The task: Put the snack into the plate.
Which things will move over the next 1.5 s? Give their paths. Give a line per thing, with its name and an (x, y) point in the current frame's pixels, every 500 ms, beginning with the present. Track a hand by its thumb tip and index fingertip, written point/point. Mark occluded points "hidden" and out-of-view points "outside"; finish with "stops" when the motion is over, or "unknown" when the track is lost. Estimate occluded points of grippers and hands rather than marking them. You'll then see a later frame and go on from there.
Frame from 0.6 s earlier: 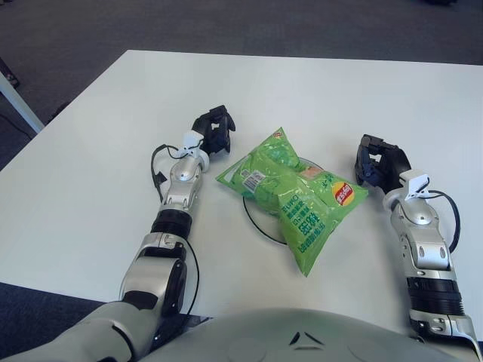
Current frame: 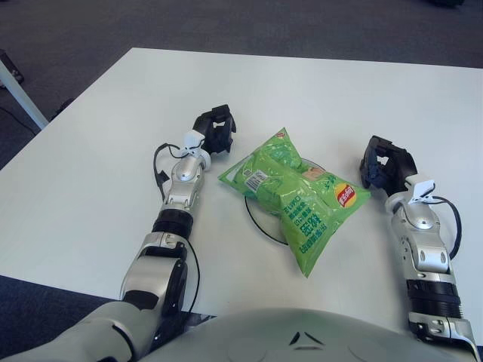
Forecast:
right robot hand: (370, 150)/(364, 160) (378, 149)/(367, 160) (380, 148)/(368, 158) (383, 147)/(371, 158)

